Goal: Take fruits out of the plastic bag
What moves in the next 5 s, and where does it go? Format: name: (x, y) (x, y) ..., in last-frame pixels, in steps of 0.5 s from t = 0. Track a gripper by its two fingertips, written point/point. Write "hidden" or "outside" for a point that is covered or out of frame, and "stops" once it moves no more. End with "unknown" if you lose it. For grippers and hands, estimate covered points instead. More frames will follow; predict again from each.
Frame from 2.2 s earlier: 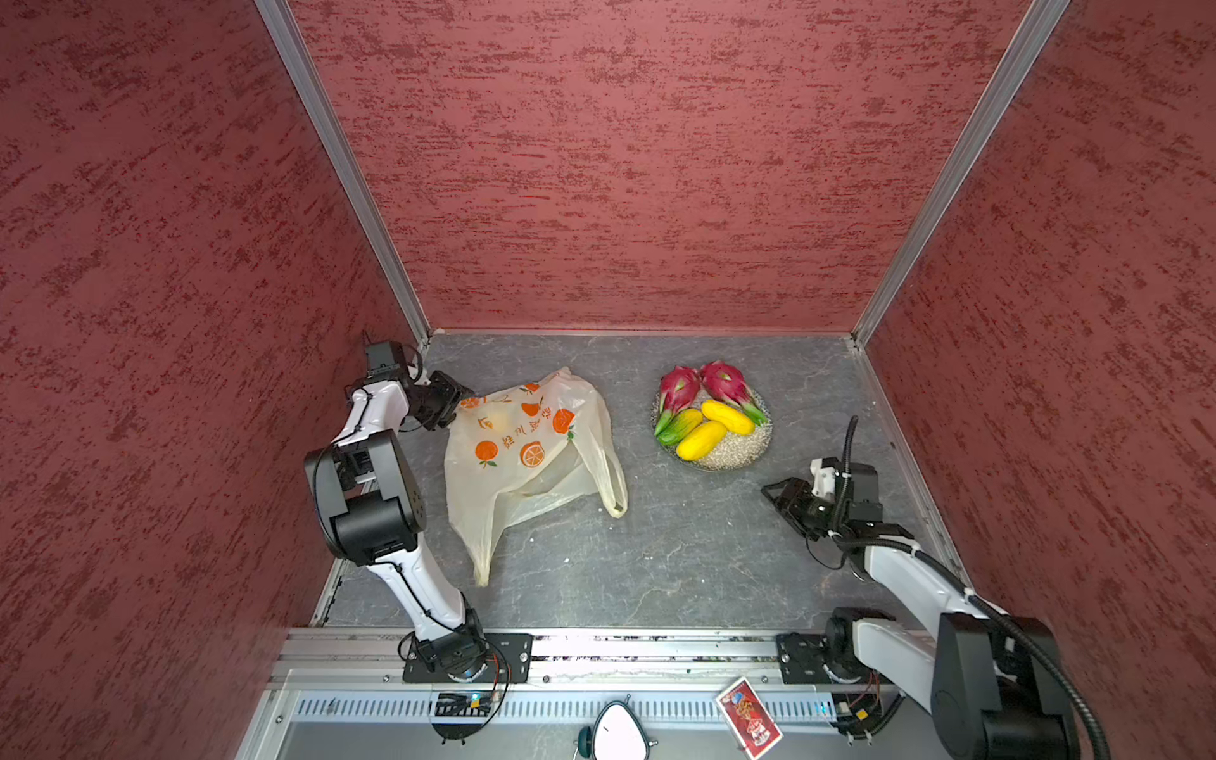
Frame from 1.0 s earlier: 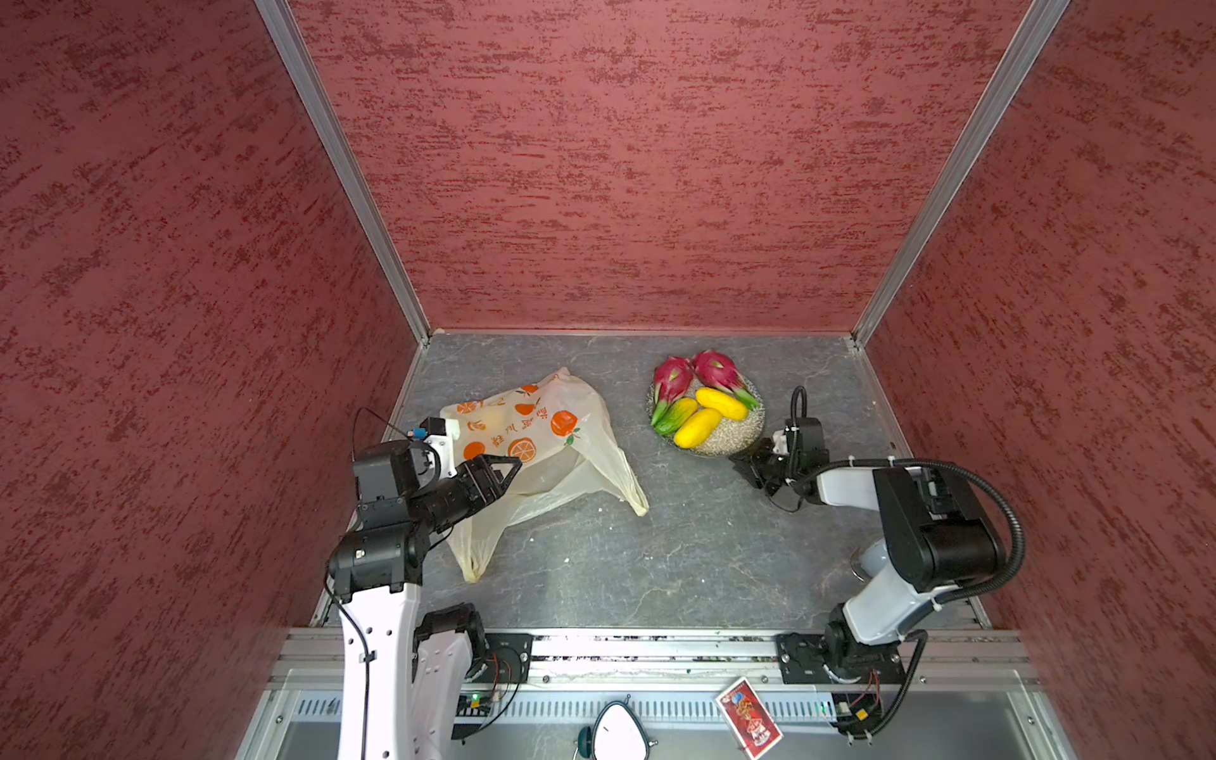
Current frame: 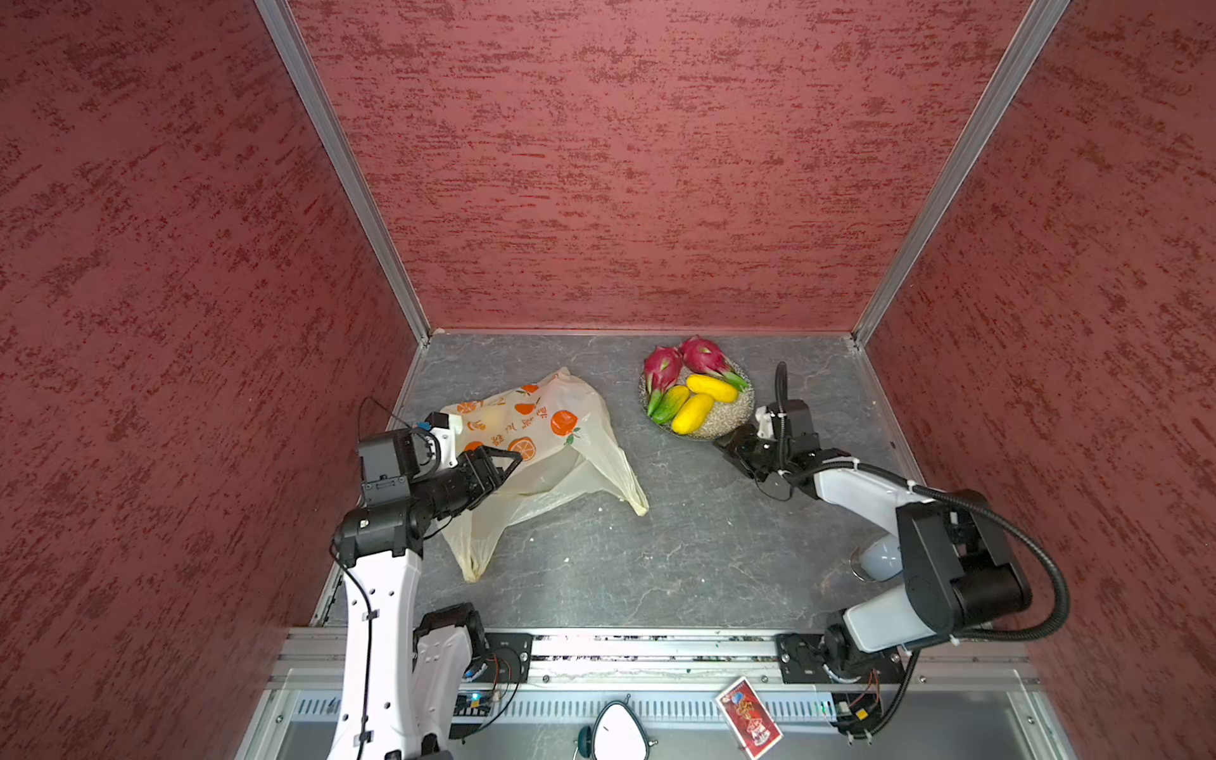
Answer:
plastic bag with orange print: (532, 458) (532, 458) (532, 458) (558, 456) (565, 459) (566, 462) (565, 465) (563, 470) (559, 473) (553, 476) (551, 481)
robot's left gripper: (504, 470)/(519, 457) (502, 467)/(517, 455) (504, 468)/(520, 456) (514, 471)/(530, 459) (554, 467)/(585, 466) (547, 480)/(583, 497) (546, 473)/(574, 492) (542, 464)/(542, 464) (540, 444)/(540, 444) (545, 432)/(545, 432) (556, 426)/(556, 426)
robot's right gripper: (712, 442)/(722, 454) (609, 410)/(628, 413) (596, 432)/(598, 432) (657, 408)/(657, 408) (658, 418)/(682, 421) (697, 436)/(728, 435) (721, 444)/(755, 442) (739, 447)/(772, 444) (698, 473)/(715, 464) (588, 513)/(608, 502) (569, 476)/(569, 476)

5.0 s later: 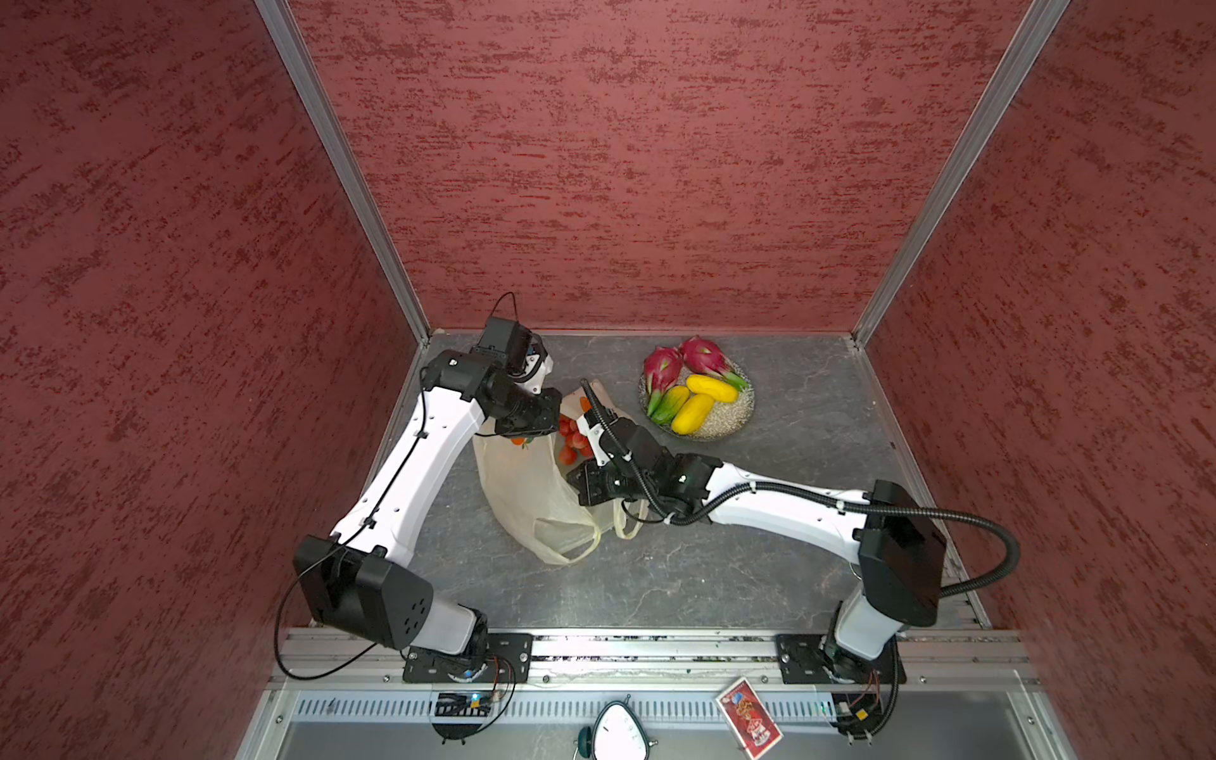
orange: hidden hidden hidden hidden hidden hidden (612, 490) (709, 439) (727, 415) stops
robot's left gripper: (556, 426)/(556, 426) (551, 440)/(551, 440) (556, 431)/(556, 431) (548, 442)/(548, 442) (526, 451)/(526, 451) (521, 454)/(521, 454) (519, 450)/(519, 450) (522, 453)/(522, 453) stops
robot's right gripper: (569, 476)/(569, 476) (560, 487)/(563, 486) (525, 511)/(547, 501) (510, 472)/(543, 464) (492, 471)/(525, 462) (502, 478)/(520, 473) (581, 495)/(599, 489) (728, 409)/(746, 417) (722, 401)/(738, 410) (725, 402)/(751, 413) (728, 376)/(756, 384)

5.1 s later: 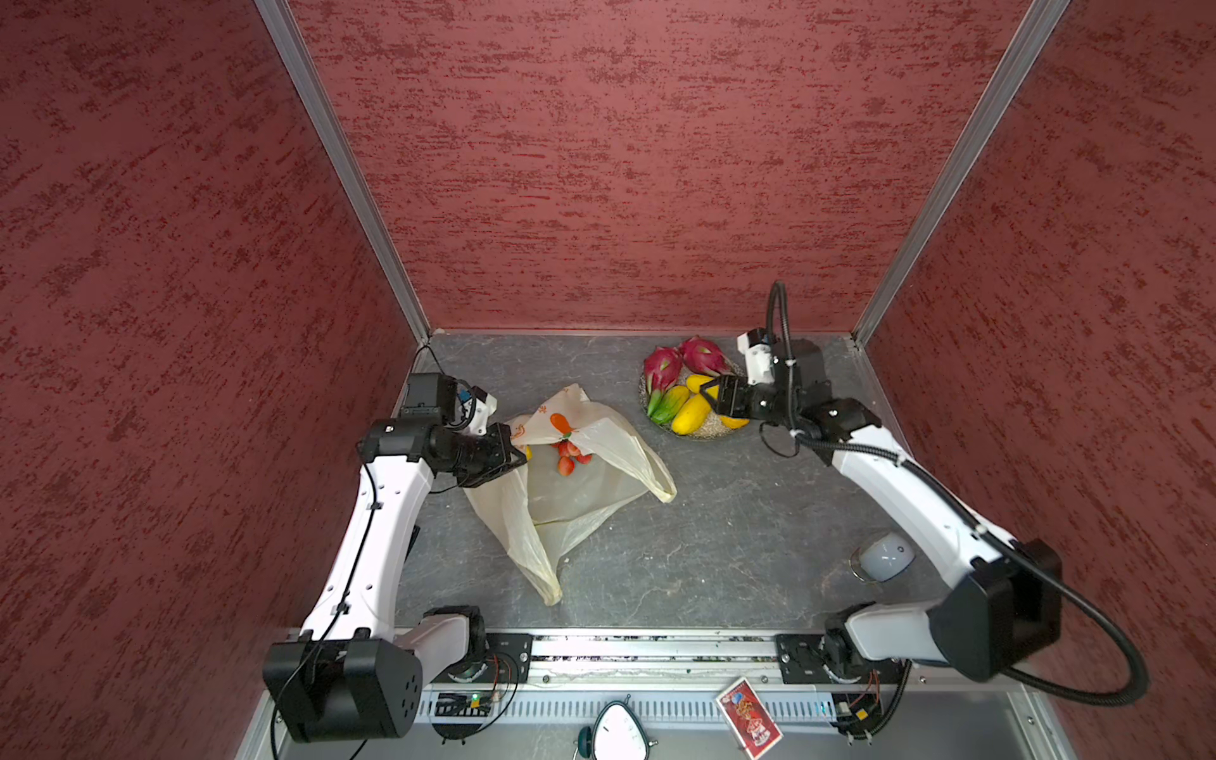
plastic bag with orange print: (559, 479) (551, 480) (547, 480) (542, 478) (538, 477) (537, 472) (536, 468) (562, 465) stops
yellow lemon: (521, 452) (521, 452) hidden hidden hidden hidden (597, 441) (715, 380) (716, 415) (714, 425) (714, 428)
bunch of red lychees: (570, 454) (570, 456) (571, 452) (573, 446) (576, 439) (568, 434) (560, 430) (560, 435) stops
robot's right gripper: (699, 390)/(724, 393) (588, 526)/(604, 506) (557, 521)/(572, 500) (519, 502)/(550, 472) (502, 457)/(538, 435) (522, 462)/(542, 449) (567, 458)/(589, 441) (708, 377)/(732, 378) (704, 415)/(727, 418) stops

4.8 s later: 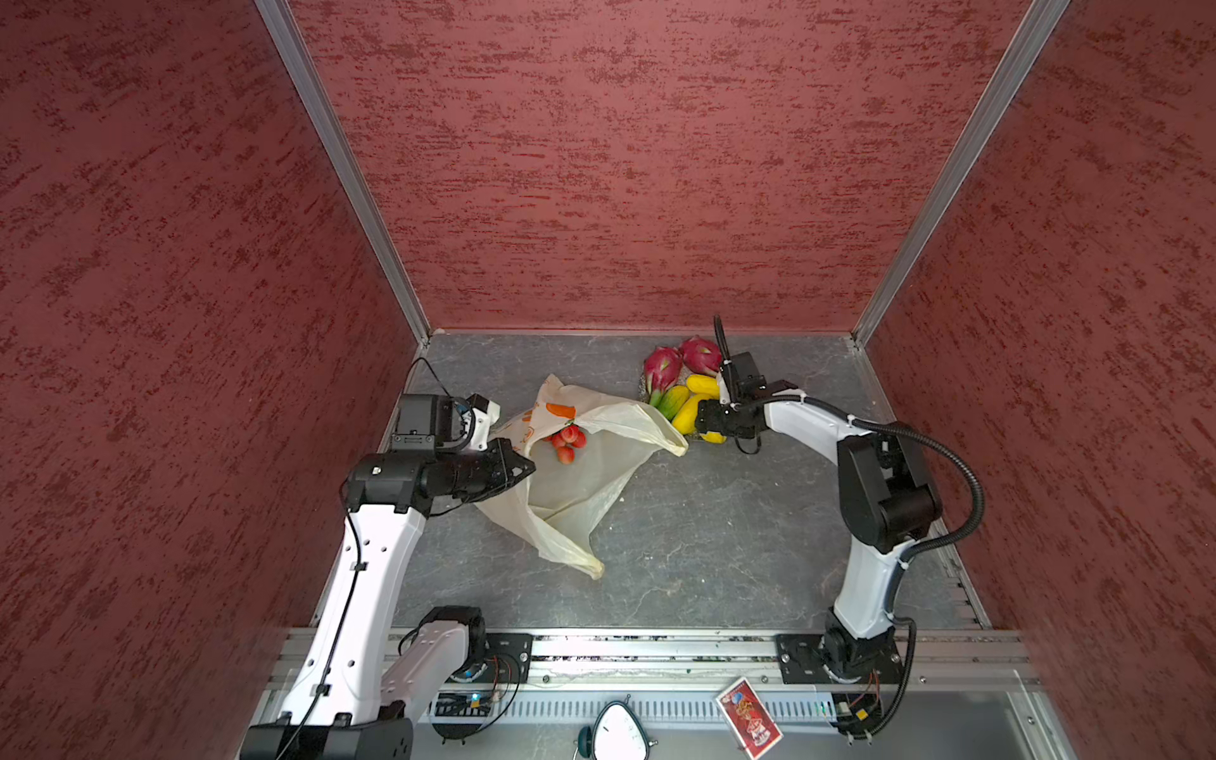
robot's left gripper: (531, 469)/(534, 467) (530, 467)/(533, 465) (531, 467)/(534, 466) (530, 467)/(533, 465) (530, 464)/(533, 463) (529, 465)/(533, 463) (530, 464)/(532, 463) (534, 441)/(541, 437) (528, 480)/(562, 479) (551, 455)/(551, 455) (547, 436)/(547, 436)
robot's right gripper: (697, 423)/(728, 427) (709, 399)/(742, 404) (699, 435)/(724, 439) (708, 417)/(734, 422) (754, 405)/(761, 408) (743, 413)/(750, 417) (683, 378)/(695, 377) (594, 478)/(603, 471) (616, 467)/(626, 461) (598, 491)/(613, 484) (570, 444)/(598, 440)

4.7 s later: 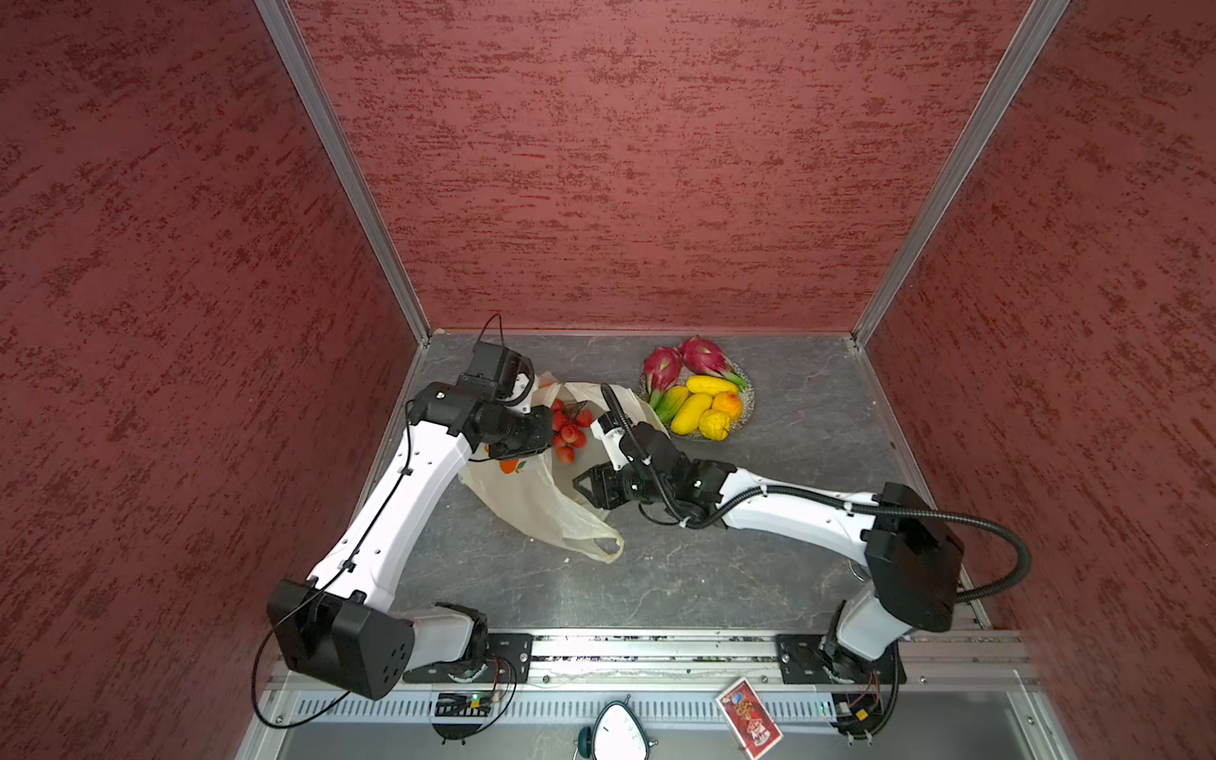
plastic bag with orange print: (551, 467) (551, 467) (551, 467) (555, 466) (553, 465) (547, 462) (554, 470) (550, 489) stops
bunch of red lychees: (570, 429) (569, 432) (568, 435) (568, 433) (569, 444) (590, 468) (668, 409) (716, 375) (711, 384) stops
robot's left gripper: (550, 442)/(550, 442) (551, 436)/(551, 436) (554, 440)/(554, 440) (558, 446)/(558, 446) (554, 451)/(554, 451) (546, 445)/(546, 445) (524, 474)/(524, 474) (529, 506)/(529, 506) stops
robot's right gripper: (576, 481)/(595, 474) (566, 420)/(595, 418) (572, 403)/(597, 408) (567, 382)/(586, 386) (580, 398)/(581, 398) (585, 448)/(586, 447) (716, 344)/(718, 344) (739, 329)/(741, 330) (722, 340)/(724, 340) stops

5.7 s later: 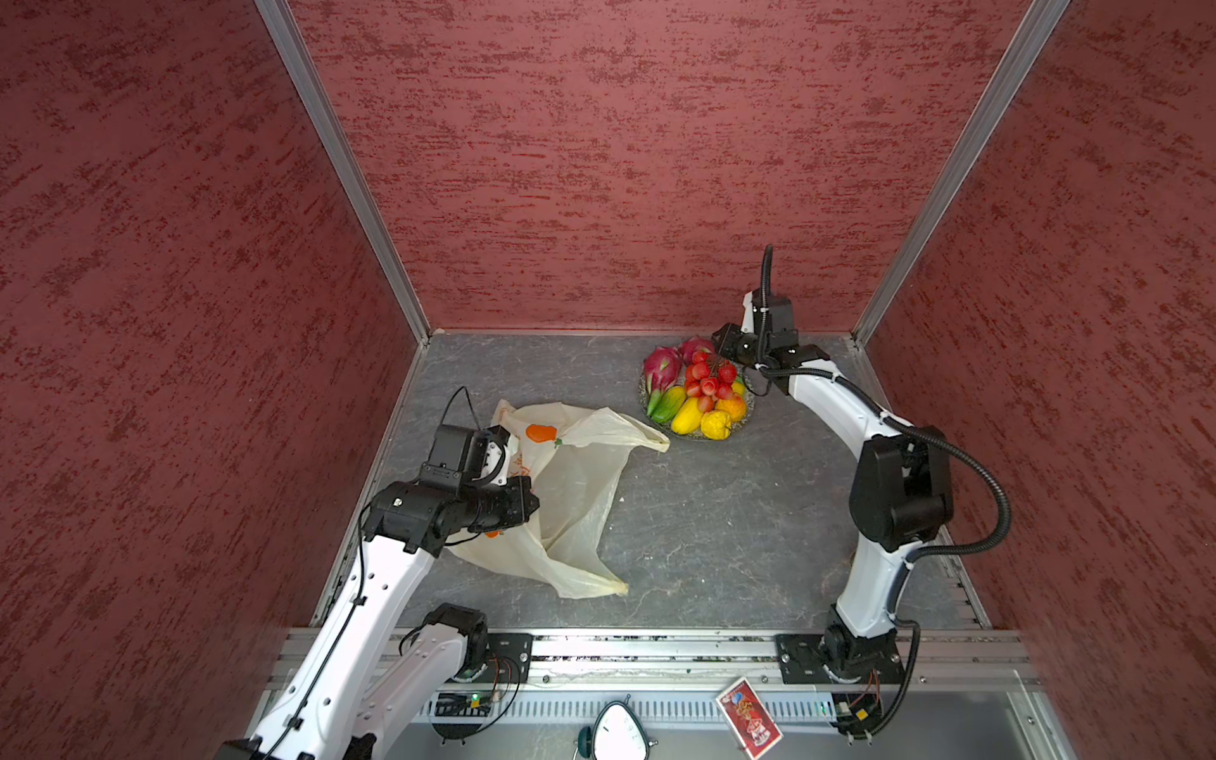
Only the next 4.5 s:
plastic bag with orange print: (555, 494) (555, 494) (555, 494) (550, 492) (538, 479) (534, 470) stops
robot's left gripper: (537, 504)/(537, 504) (538, 504)/(538, 504) (539, 505)/(539, 505) (537, 505)/(538, 504) (517, 465)/(526, 460) (534, 459)/(560, 449) (549, 406)/(567, 392) (556, 460)/(574, 445) (517, 391)/(553, 385) (448, 463)/(494, 450)
robot's right gripper: (715, 336)/(729, 341) (707, 333)/(736, 344) (711, 334)/(742, 346) (728, 339)/(760, 352) (782, 413)/(818, 426) (808, 426)/(851, 441) (810, 421)/(855, 437) (793, 451)/(843, 459) (794, 429)/(843, 436) (799, 426)/(847, 436)

